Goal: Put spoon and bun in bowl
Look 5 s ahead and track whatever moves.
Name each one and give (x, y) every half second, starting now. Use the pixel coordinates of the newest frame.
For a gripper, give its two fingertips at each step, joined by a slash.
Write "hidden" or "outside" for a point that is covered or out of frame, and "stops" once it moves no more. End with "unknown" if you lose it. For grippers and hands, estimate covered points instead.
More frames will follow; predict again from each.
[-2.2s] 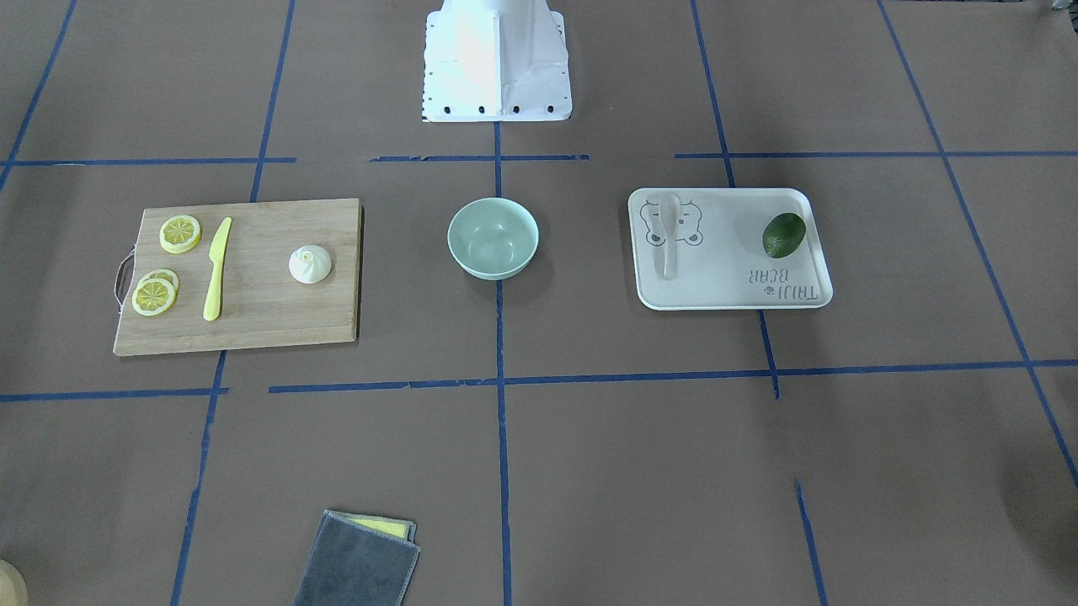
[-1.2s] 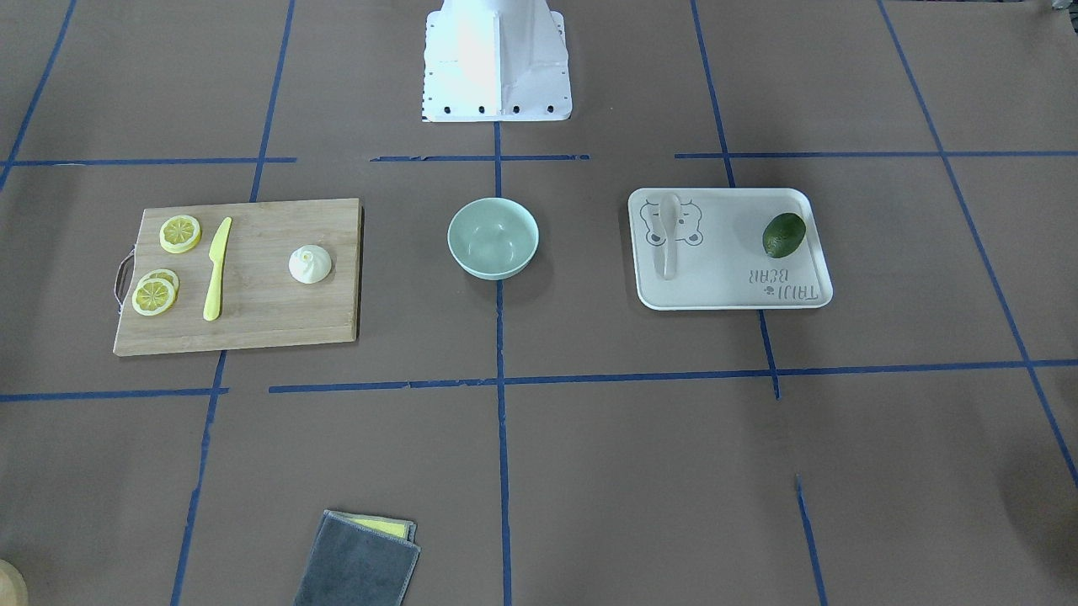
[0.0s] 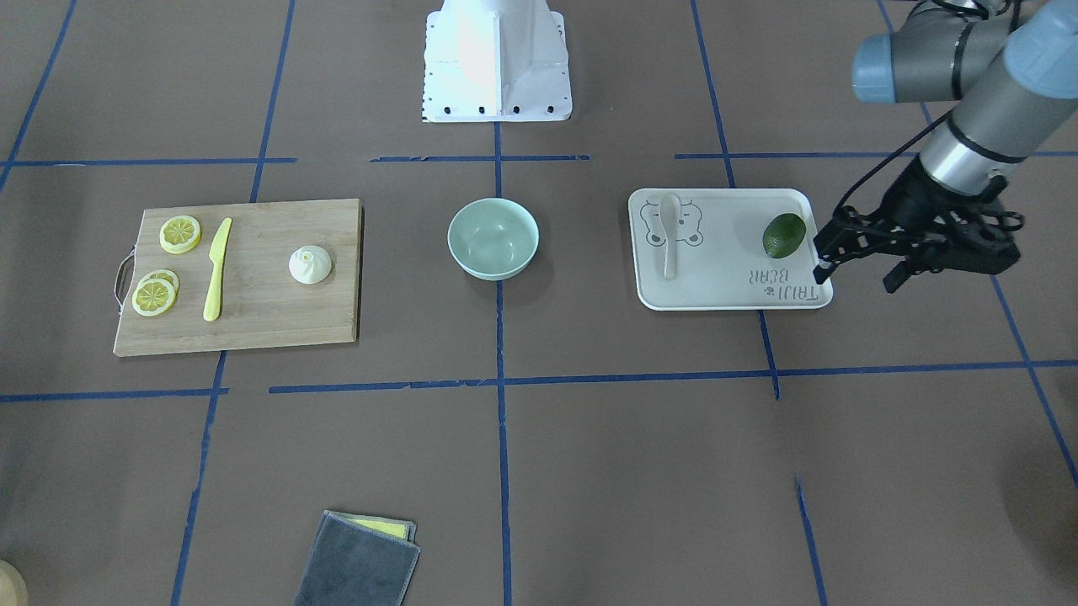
white spoon: (669, 232) (669, 232) (669, 232) (669, 232) (669, 232) (669, 232) (669, 232) (667, 231) (666, 229) (664, 228) (633, 226)
robot's left gripper: (885, 289)/(819, 281) (773, 281)/(713, 281) (721, 264)/(665, 265) (698, 250)/(645, 253) (690, 247)/(645, 250) (685, 249)/(648, 251) (685, 250)/(656, 252) (679, 251)/(662, 252) (678, 247)/(669, 248) (682, 243)/(673, 243) (623, 241)/(613, 242)
robot's right gripper: outside outside (41, 274)/outside (125, 282)/(61, 284) (165, 283)/(102, 283) (168, 282)/(106, 283) (169, 282)/(106, 282) (172, 281)/(109, 281) (184, 280)/(121, 281) (229, 282)/(167, 280) (311, 278)/(251, 275)

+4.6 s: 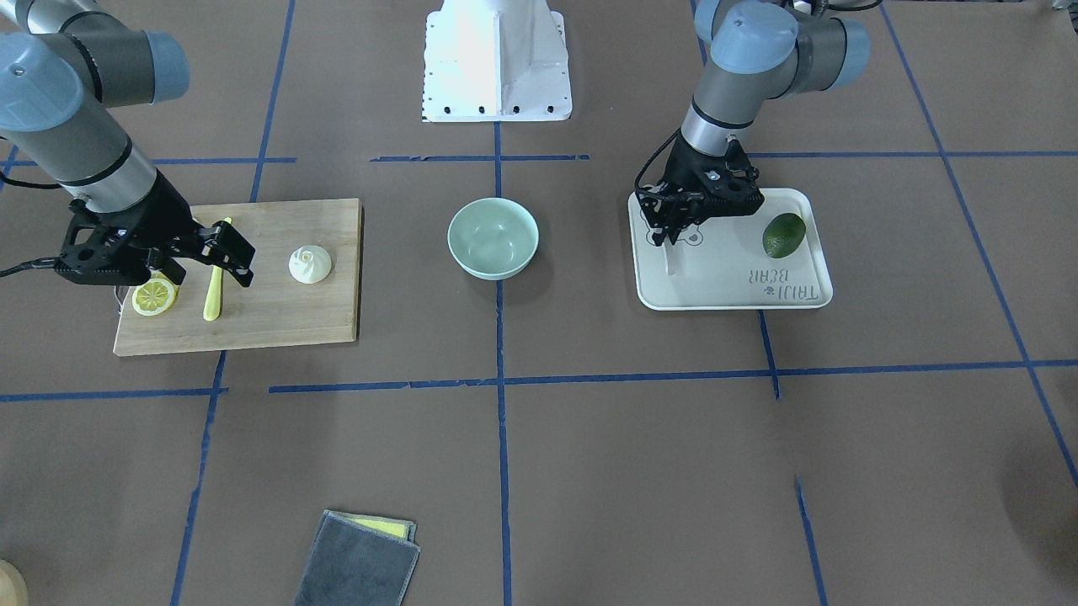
white spoon: (664, 227) (623, 226) (598, 226) (598, 226) (584, 230) (554, 241) (529, 243) (508, 239) (504, 246) stops
white bun: (310, 264) (310, 264) (310, 264) (310, 264) (311, 262) (314, 256) (319, 255) (326, 256) (345, 253) (366, 250) (459, 222)
robot's left gripper: (670, 244)/(661, 244) (614, 239)/(604, 241) (607, 239)/(597, 240) (607, 239)/(597, 240) (592, 245)/(582, 246) (573, 254)/(563, 256) (533, 262)/(524, 264) (519, 253)/(508, 256) (536, 247)/(500, 253) (655, 259)/(589, 266) (811, 289)/(733, 291)
robot's right gripper: (245, 282)/(183, 280) (322, 276)/(263, 274) (340, 273)/(282, 271) (340, 269)/(285, 268) (322, 267)/(307, 266) (318, 258)/(312, 258) (316, 257)/(310, 257) (325, 257)/(319, 257) (337, 256)/(331, 256) (401, 244)/(396, 244) (460, 224)/(456, 224)

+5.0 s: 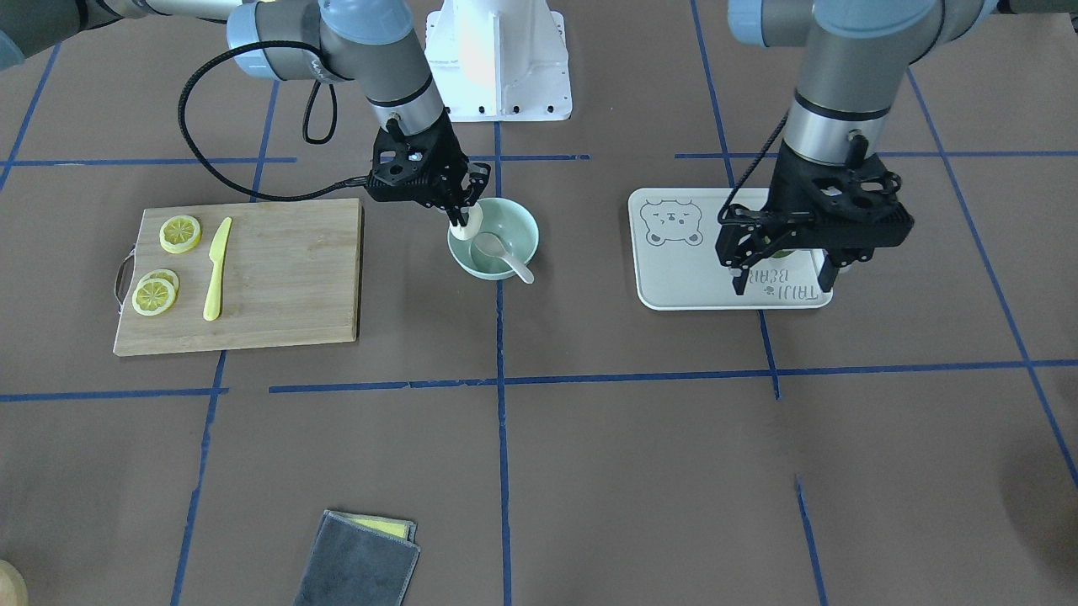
white bun: (465, 221) (475, 222) (485, 224) stops
robot's left gripper: (820, 290)/(741, 292) (947, 304)/(858, 301) (1013, 305)/(919, 299) outside/(1032, 290) outside outside outside outside outside outside outside
robot's right gripper: (462, 223)/(458, 223) (492, 219)/(467, 220) (496, 213)/(438, 216) (416, 217)/(349, 219) (265, 248)/(190, 255) (42, 257)/outside outside outside outside outside outside

